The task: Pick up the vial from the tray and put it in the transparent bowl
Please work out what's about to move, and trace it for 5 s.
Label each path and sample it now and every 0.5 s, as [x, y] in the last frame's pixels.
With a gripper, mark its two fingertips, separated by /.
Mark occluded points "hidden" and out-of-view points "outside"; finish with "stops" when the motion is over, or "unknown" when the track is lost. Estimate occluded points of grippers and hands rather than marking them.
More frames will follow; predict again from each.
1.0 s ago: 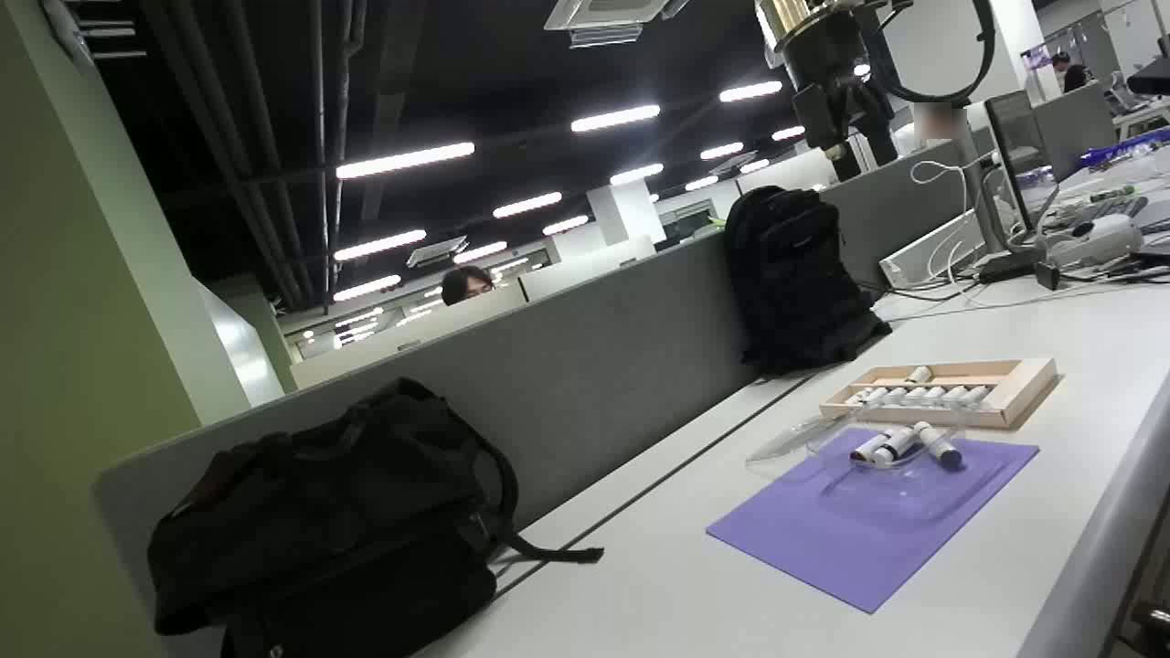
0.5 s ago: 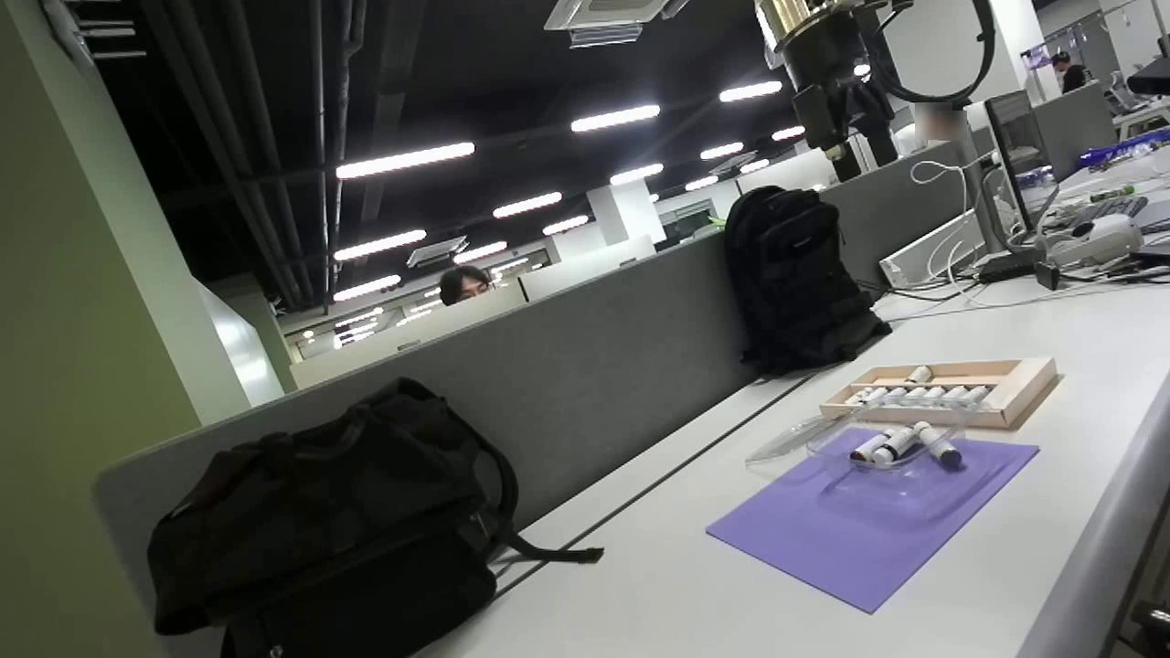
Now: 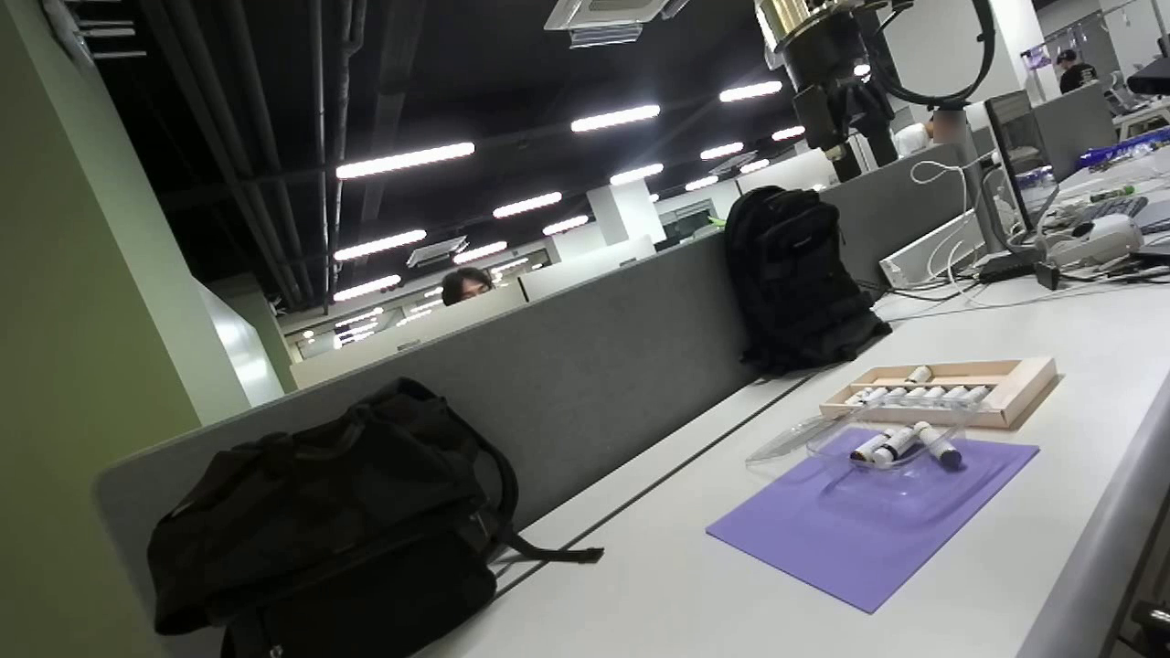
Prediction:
gripper: [885, 163]/[852, 177] [884, 166]/[854, 179] [884, 166]/[855, 179] [857, 176]/[856, 187] [859, 170]/[872, 176] [858, 171]/[872, 177] [858, 171]/[872, 177] [858, 193]/[881, 197] [897, 231]/[932, 228] stops

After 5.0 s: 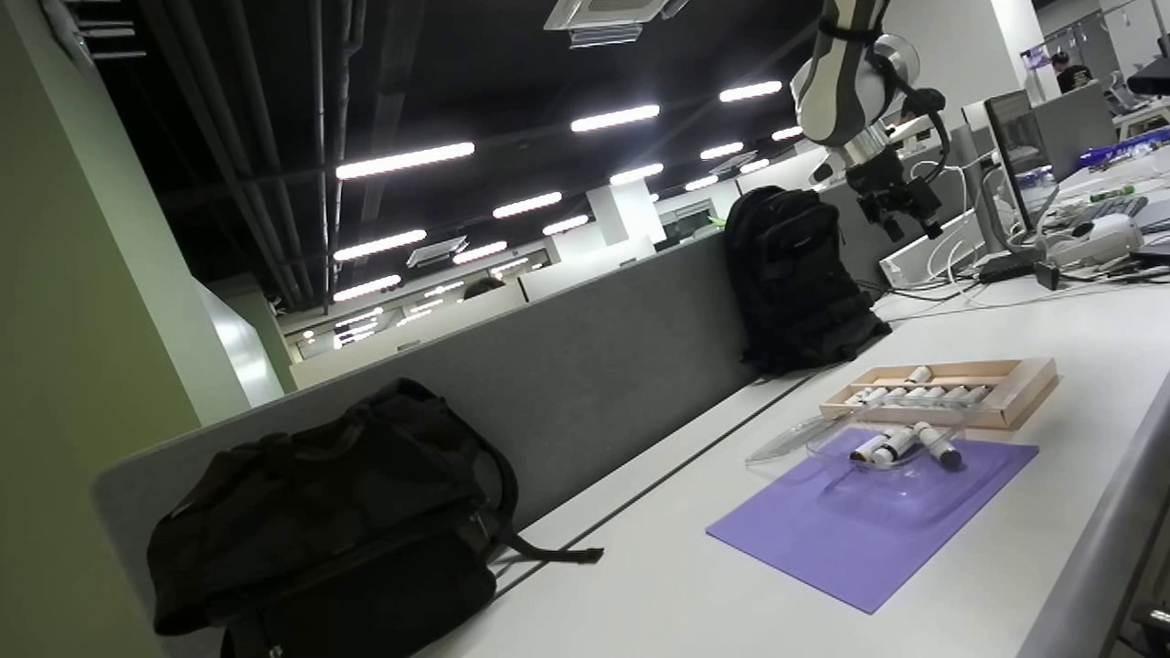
white vial: [920, 377] [920, 377] [920, 377] [920, 377] [917, 375] [912, 372] [877, 361] [836, 348] [826, 357] [844, 387] [866, 439]
gripper: [899, 238]/[934, 235] [888, 265]/[927, 264] [900, 333]/[946, 329] [898, 363]/[946, 357] [898, 373]/[931, 370] [908, 371]/[920, 370] [893, 341]/[903, 340] [839, 338]/[848, 336] [828, 355]/[837, 347] [844, 376]/[854, 366] [840, 396]/[861, 372]

